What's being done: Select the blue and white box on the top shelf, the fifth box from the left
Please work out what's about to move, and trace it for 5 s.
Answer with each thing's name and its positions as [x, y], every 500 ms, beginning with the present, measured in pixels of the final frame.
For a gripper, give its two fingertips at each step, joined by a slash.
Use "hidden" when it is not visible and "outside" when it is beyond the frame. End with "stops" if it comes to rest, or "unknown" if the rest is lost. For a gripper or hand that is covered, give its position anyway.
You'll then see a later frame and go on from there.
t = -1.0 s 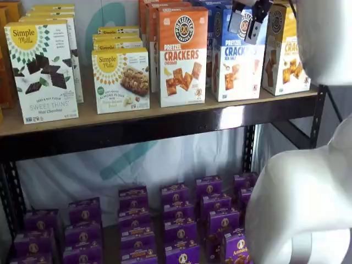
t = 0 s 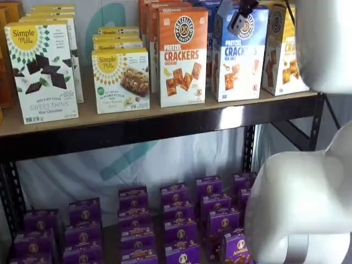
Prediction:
blue and white pretzel crackers box: [239, 53] [239, 53] [239, 53] [239, 53] [239, 53] [239, 54] [240, 54] [241, 55] [242, 55] [243, 55] [248, 58]
robot gripper: [235, 34]/[230, 30] [234, 21]/[230, 17] [231, 15]/[224, 11] [235, 19]/[225, 13] [238, 24]/[227, 16] [241, 29]/[230, 21] [242, 31]/[232, 23] [243, 31]/[233, 23] [243, 31]/[234, 24] [243, 31]/[234, 24] [247, 33]/[239, 26]

